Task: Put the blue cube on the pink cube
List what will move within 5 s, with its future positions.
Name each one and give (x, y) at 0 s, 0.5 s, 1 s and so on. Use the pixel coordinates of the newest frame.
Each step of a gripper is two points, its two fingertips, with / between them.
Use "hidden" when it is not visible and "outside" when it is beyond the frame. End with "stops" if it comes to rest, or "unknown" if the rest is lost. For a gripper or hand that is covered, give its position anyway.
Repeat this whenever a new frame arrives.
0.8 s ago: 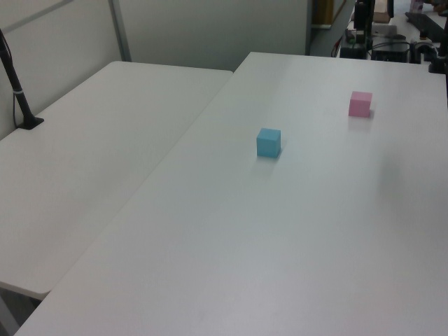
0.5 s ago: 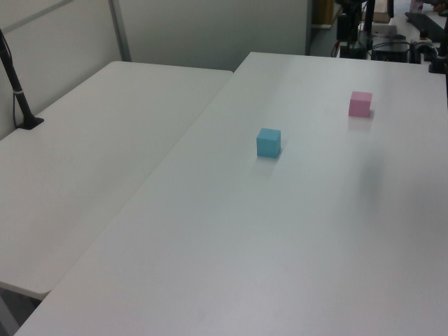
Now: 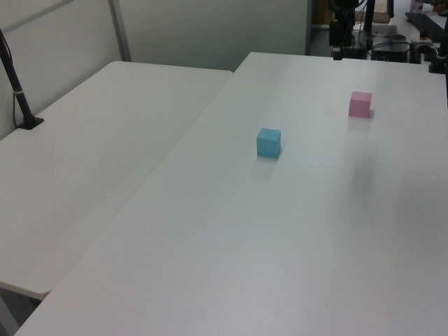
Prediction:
blue cube: (269, 143) (269, 143) (268, 143) (269, 141) (285, 111) (336, 79) (357, 81) (357, 86) (361, 86) (369, 86) (368, 86)
gripper: (347, 47)/(338, 60) (312, 71)/(303, 83) (281, 116)/(272, 131) (271, 138)/(263, 154) (284, 100)/(279, 109) (338, 72)/(335, 80) (358, 76)/(356, 84) (356, 80)/(353, 87) (360, 80)/(358, 86) (367, 74)/(363, 84) (367, 74)/(360, 84)

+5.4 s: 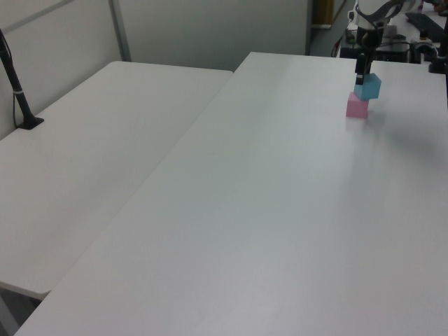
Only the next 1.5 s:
gripper: (366, 74)/(360, 84) (369, 75)/(361, 84) (373, 71)/(363, 81) (368, 49)/(360, 58)

